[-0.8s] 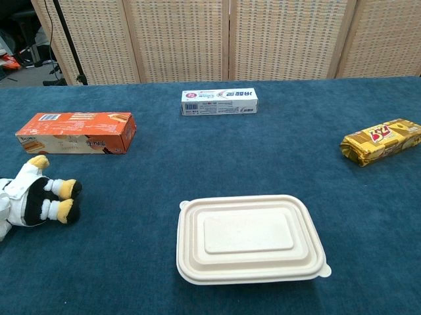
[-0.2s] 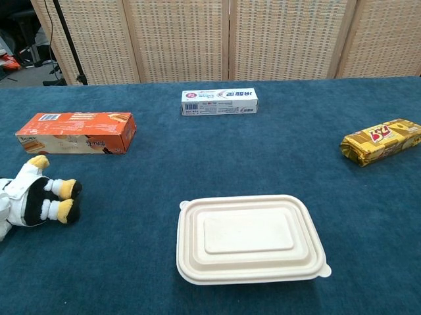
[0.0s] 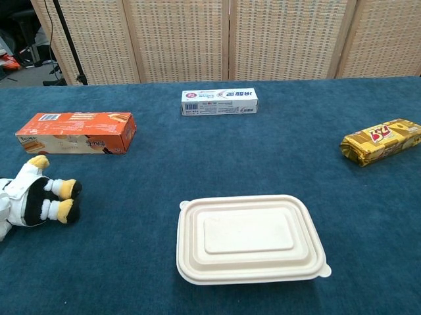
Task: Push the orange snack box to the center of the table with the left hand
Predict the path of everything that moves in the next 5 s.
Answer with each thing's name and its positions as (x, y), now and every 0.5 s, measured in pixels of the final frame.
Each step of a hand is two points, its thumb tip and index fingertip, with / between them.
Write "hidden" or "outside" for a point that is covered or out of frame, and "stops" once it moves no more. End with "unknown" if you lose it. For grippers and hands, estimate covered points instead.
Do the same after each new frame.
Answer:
orange snack box: (76, 133) (76, 133) (76, 133) (76, 133) (76, 133) (76, 133) (76, 133) (81, 134) (94, 135) (118, 139) (141, 144)
left robot hand: outside outside outside outside outside (7, 95)/(5, 91) (21, 107)/(20, 101) (36, 115)/(36, 107) (52, 117)/(54, 108) (72, 122)/(76, 112) (93, 125)/(98, 115)

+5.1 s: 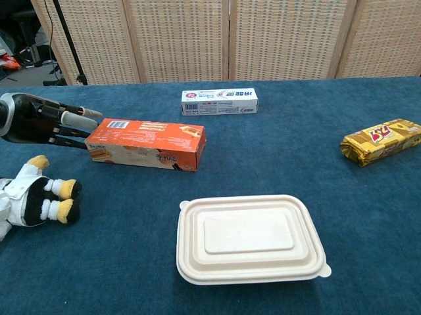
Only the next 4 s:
orange snack box: (146, 144) (169, 150) (190, 154) (211, 157) (228, 161) (239, 163) (243, 163) stops
left robot hand: (97, 125)/(102, 115) (114, 127)/(122, 118) (136, 132)/(141, 123) (158, 131)/(161, 123) (172, 138)/(175, 129) (178, 140)/(180, 130) (133, 120)/(136, 89) (56, 109)/(62, 46) outside

